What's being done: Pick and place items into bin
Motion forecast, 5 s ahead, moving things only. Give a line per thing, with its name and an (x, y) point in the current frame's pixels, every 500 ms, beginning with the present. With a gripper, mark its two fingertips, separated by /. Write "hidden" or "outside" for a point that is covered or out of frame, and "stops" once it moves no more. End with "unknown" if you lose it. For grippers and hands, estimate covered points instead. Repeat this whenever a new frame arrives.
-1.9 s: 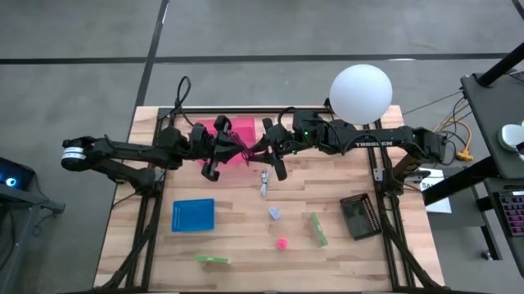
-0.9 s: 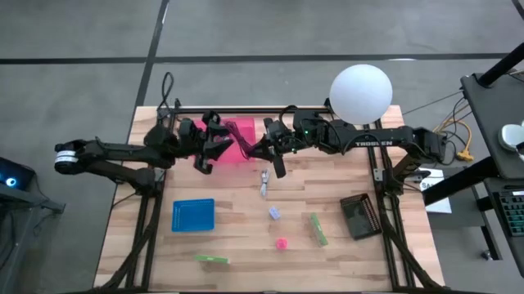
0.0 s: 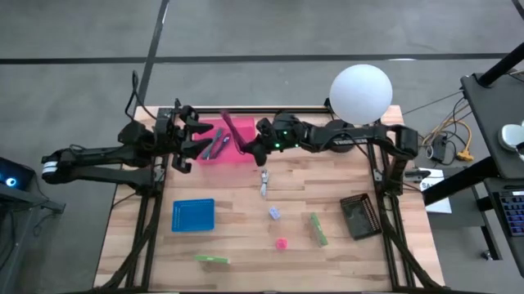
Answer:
purple coiled cable: (234, 132) (228, 126) (232, 127) (236, 129) (237, 142) stops
robot's right gripper: (240, 148)/(240, 148) (234, 142)/(234, 142) (243, 142)/(243, 142) (245, 144)/(245, 144) (243, 148)/(246, 146) (242, 175)/(240, 171) (262, 189)/(257, 183) (263, 191)/(258, 186) (265, 193)/(259, 189) (264, 190)/(262, 189) (252, 187)/(252, 186)

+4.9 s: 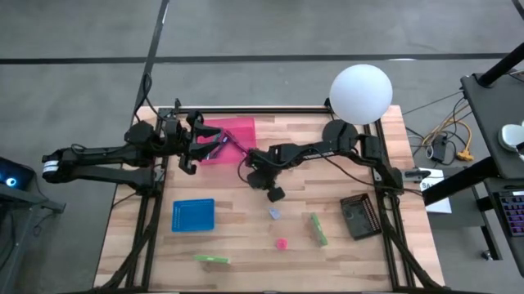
white coiled cable: hidden (241, 163) (233, 140) (232, 137) (227, 144) stops
robot's right gripper: (257, 188)/(257, 188) (233, 167)/(233, 167) (231, 129)/(231, 129) (231, 128)/(232, 126) (230, 130)/(234, 125) (233, 149)/(235, 145) (253, 181)/(253, 177) (282, 200)/(285, 195) (312, 217)/(319, 211) (313, 226)/(325, 218) (311, 228)/(321, 221)

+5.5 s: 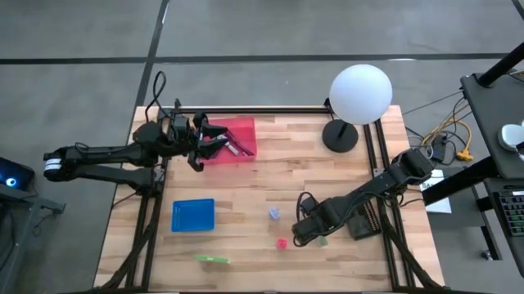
flat green box: (318, 229) (321, 232) (331, 228) (353, 220) (365, 218) (368, 217) (367, 217) (365, 217) hidden hidden hidden
robot's left gripper: (228, 129)/(227, 138) (228, 129)/(227, 138) (227, 128)/(226, 138) (227, 128)/(226, 138) (227, 128)/(226, 138) (227, 128)/(226, 138) (227, 128)/(226, 138) (227, 128)/(226, 138) (227, 128)/(226, 138) (229, 132)/(229, 140) (237, 161)/(235, 168)
robot's right gripper: (311, 229)/(319, 223) (317, 230)/(318, 229) (329, 226)/(329, 225) (349, 213)/(350, 213) (362, 213)/(363, 213) (369, 211)/(370, 210) (367, 212)/(371, 210) (364, 214)/(372, 210) (339, 205)/(345, 201) (290, 217)/(292, 209) (301, 211)/(301, 204)

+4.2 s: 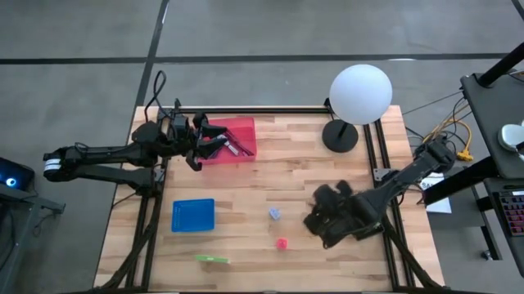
flat green box: (212, 259) (212, 259) (212, 259) (212, 259) (212, 259) (212, 259) (212, 259) (211, 259) (226, 239) (248, 217) (252, 213)
robot's left gripper: (227, 129)/(226, 138) (234, 139)/(233, 147) (233, 183)/(231, 189) (226, 228)/(224, 238) (213, 251)/(211, 262) (205, 251)/(203, 262) (204, 256)/(202, 267) (205, 256)/(203, 263) (212, 246)/(212, 248) (238, 216)/(238, 218) (241, 215)/(241, 217)
robot's right gripper: (311, 204)/(316, 199) (295, 217)/(296, 209) (301, 211)/(302, 204) (304, 209)/(304, 203) (305, 209)/(305, 203) (305, 208)/(306, 203) (305, 208)/(306, 203) (306, 207)/(306, 203) (305, 208)/(305, 204) (283, 217)/(285, 206) (266, 223)/(267, 204)

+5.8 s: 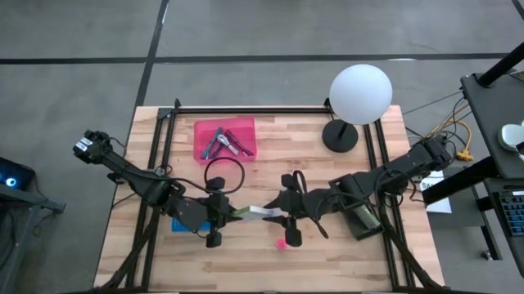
flat green box: (253, 213) (263, 213) (321, 207) (355, 200) hidden hidden (357, 213) (356, 215) (356, 216) hidden hidden
robot's left gripper: (242, 214)/(242, 217) (242, 211)/(242, 218) (241, 203)/(241, 214) (241, 204)/(241, 214) (241, 204)/(241, 214) (241, 204)/(241, 214) (241, 204)/(241, 214) (241, 204)/(241, 214) (241, 204)/(241, 214) (243, 204)/(243, 214) (264, 206)/(265, 216)
robot's right gripper: (263, 218)/(263, 209) (269, 218)/(269, 217) (330, 206)/(331, 204) (361, 207)/(362, 206) (362, 213)/(364, 212) (360, 215)/(362, 214) (360, 220)/(361, 219) (358, 219)/(361, 217) (355, 221)/(363, 217) (336, 215)/(342, 209) (327, 213)/(331, 207)

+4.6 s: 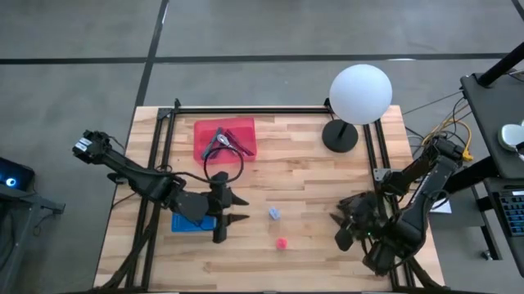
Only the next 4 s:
small light blue block: (274, 213) (274, 213) (274, 213) (274, 213) (274, 213) (274, 214) (273, 215) (262, 214) (233, 209)
robot's left gripper: (247, 204)/(248, 215) (266, 206)/(267, 219) (272, 207)/(276, 229) (272, 201)/(277, 222) (273, 201)/(278, 221) (274, 206)/(277, 220) (274, 210)/(276, 220) (267, 204)/(269, 215) (222, 195)/(224, 206)

